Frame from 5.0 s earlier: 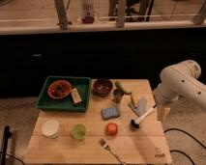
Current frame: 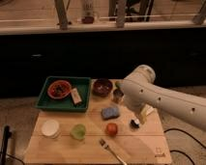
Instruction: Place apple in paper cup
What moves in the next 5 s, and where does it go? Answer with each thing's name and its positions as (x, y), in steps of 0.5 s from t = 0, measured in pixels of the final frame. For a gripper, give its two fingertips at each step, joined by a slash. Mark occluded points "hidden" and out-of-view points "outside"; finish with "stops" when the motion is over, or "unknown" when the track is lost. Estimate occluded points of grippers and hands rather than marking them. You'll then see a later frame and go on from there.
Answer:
robot gripper: (143, 124)/(139, 108) (141, 125)/(135, 109) (138, 125)/(131, 110) (136, 125)/(127, 111) (134, 126)/(123, 112) (132, 126)/(119, 112) (130, 126)/(114, 113) (128, 127)/(110, 114) (126, 127)/(106, 115) (124, 127)/(102, 116) (124, 128)/(100, 117)

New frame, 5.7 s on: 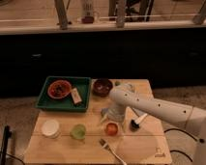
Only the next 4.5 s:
red apple: (112, 129) (109, 128) (107, 127) (105, 125) (103, 124) (100, 123) (98, 122) (96, 120) (94, 119) (92, 118)
robot gripper: (122, 133)/(101, 123) (119, 131)/(99, 122) (117, 130)/(97, 122) (114, 129)/(95, 121) (111, 127)/(94, 120) (109, 126)/(92, 120) (106, 125)/(90, 119) (103, 123)/(88, 118) (101, 122)/(87, 118) (99, 121)/(86, 117)

